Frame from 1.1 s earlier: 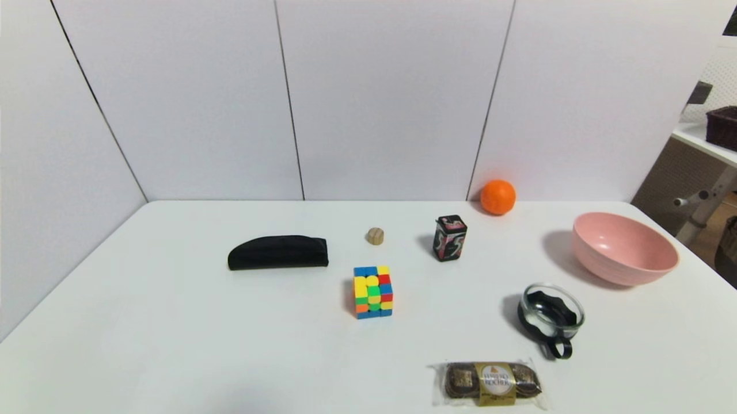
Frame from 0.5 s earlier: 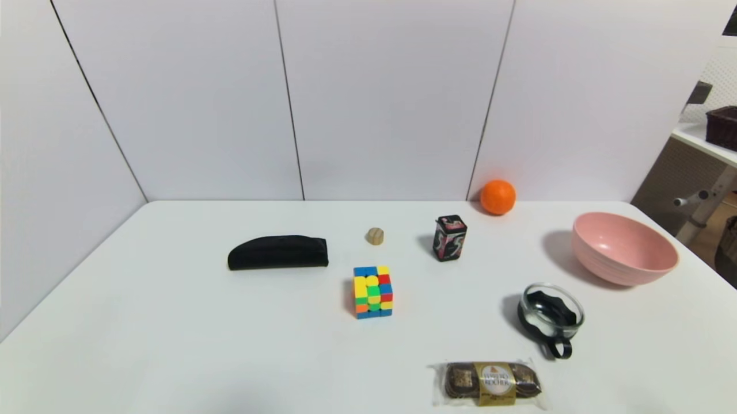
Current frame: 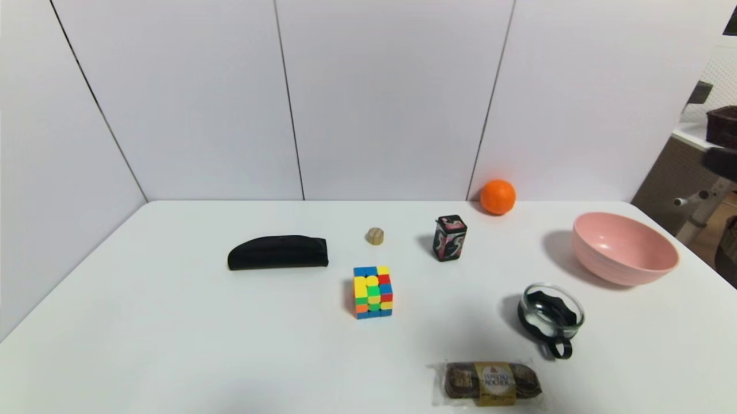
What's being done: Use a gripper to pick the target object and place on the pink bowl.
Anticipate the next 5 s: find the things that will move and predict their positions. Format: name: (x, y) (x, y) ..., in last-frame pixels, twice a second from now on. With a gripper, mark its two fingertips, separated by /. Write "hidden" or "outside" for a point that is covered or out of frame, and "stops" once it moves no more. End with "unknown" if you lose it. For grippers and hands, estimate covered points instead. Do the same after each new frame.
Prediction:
small black patterned box: (450, 238) (450, 238) (450, 238) (451, 238) (456, 235) (460, 234) (465, 232) stops
black robot gripper: (701, 160)/(706, 154) (424, 172)/(427, 167) (360, 197)/(368, 191) (358, 227)/(370, 218) (355, 233)/(372, 222) (356, 236)/(375, 225) (357, 238)/(377, 227) (356, 241)/(378, 229) (359, 242)/(377, 231) (367, 240)/(377, 233) (420, 228)/(428, 222)

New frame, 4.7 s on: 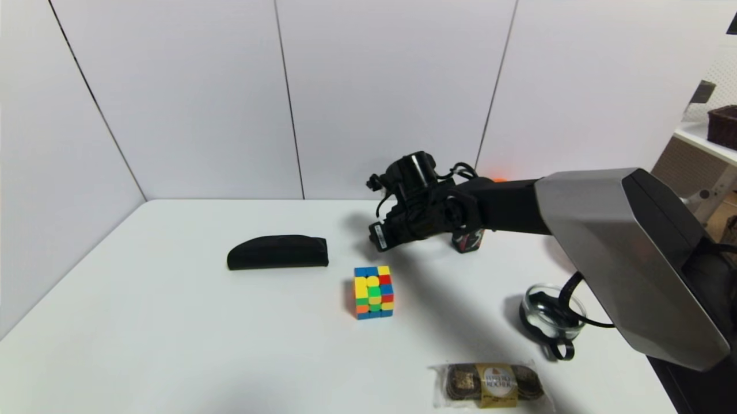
small wooden cylinder: hidden hidden hidden (650, 204) (656, 228) (631, 246) hidden hidden hidden hidden hidden
black robot gripper: (370, 239)/(378, 233) (463, 218)/(472, 212) (556, 198)/(566, 191) (635, 202)/(645, 195) (642, 226)/(652, 220) (616, 229)/(633, 221) outside outside outside outside outside

